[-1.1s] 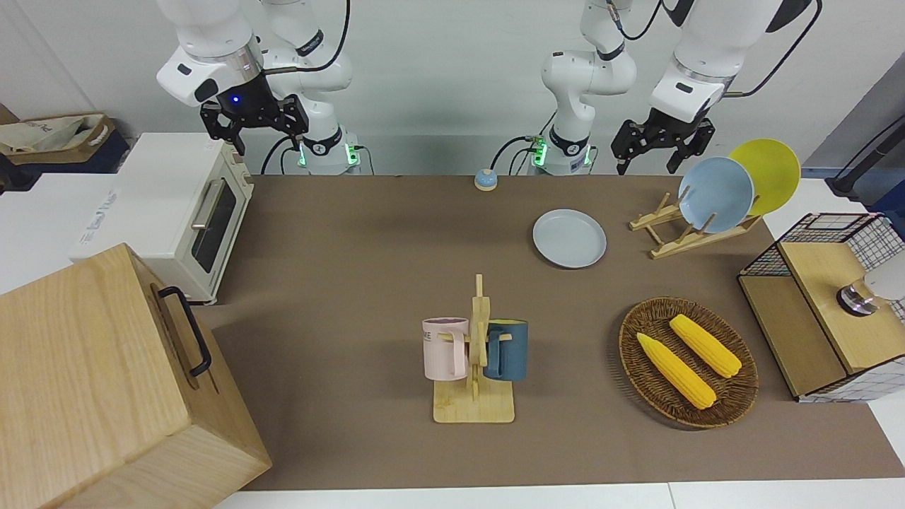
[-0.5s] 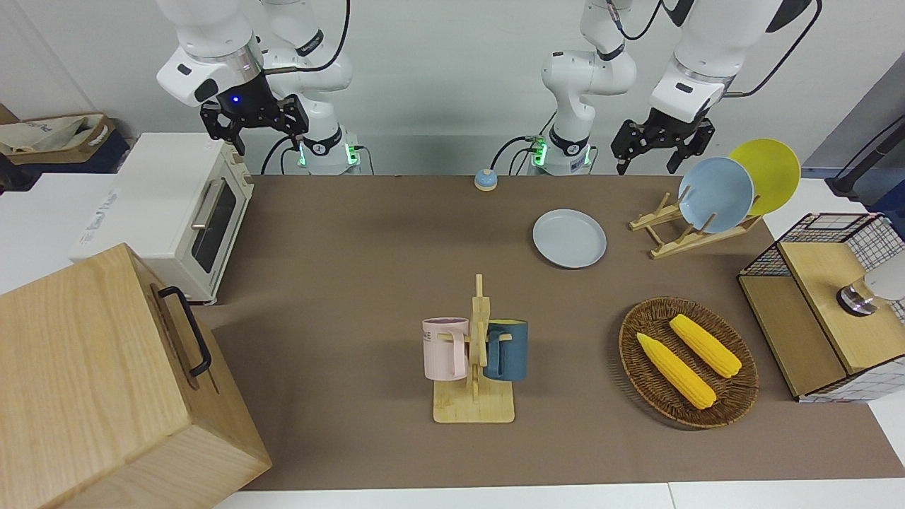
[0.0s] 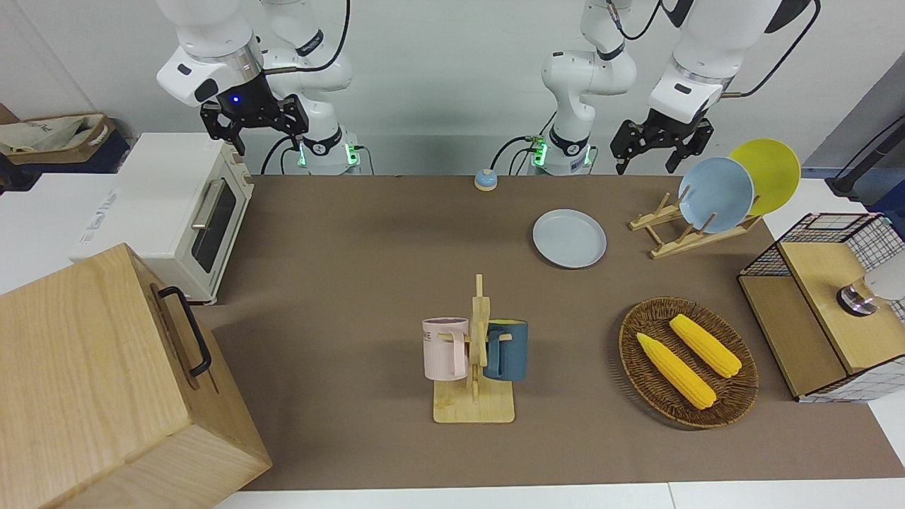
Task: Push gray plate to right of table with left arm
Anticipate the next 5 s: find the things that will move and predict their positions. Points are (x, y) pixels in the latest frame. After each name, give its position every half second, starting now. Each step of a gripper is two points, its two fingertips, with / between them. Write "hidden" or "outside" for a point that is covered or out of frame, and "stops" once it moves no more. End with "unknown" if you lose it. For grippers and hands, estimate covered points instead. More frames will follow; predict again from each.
gray plate: (570, 238) (570, 238) (570, 238) (570, 238) (570, 238) (570, 238) (573, 238) (573, 239) (573, 239) (510, 249) (460, 256)
robot's left gripper: (620, 169)/(665, 167) (614, 171)/(656, 172) (606, 197)/(644, 198) (603, 214)/(637, 213) (598, 229)/(630, 227) (597, 238)/(617, 236) (603, 238)/(604, 237) (603, 237)/(604, 237) (589, 238)/(590, 238) (539, 239)/(539, 239) (481, 246)/(481, 246)

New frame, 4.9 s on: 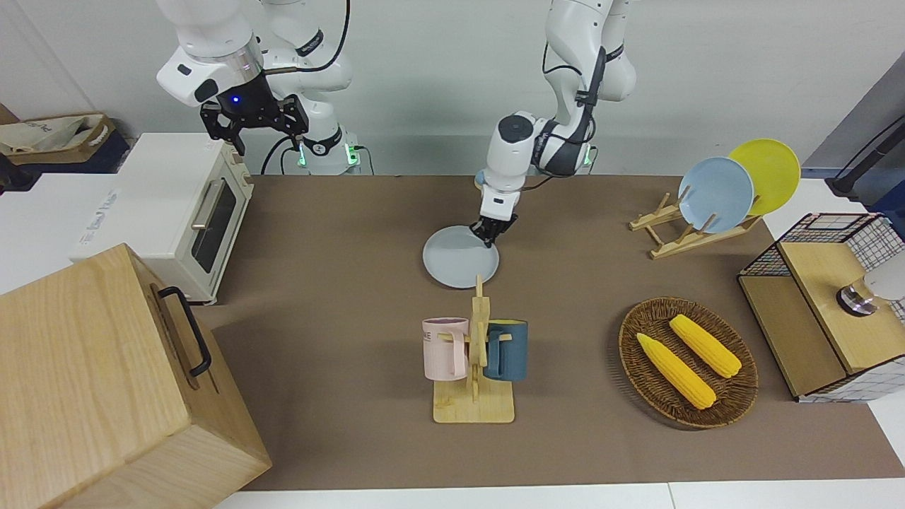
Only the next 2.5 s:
gray plate: (461, 256) (449, 259) (419, 262) stops
robot's left gripper: (487, 245)/(487, 245) (452, 247)/(452, 247) (443, 249)/(447, 247) (439, 246)/(472, 237) (498, 232)/(536, 228) (571, 213)/(612, 212)

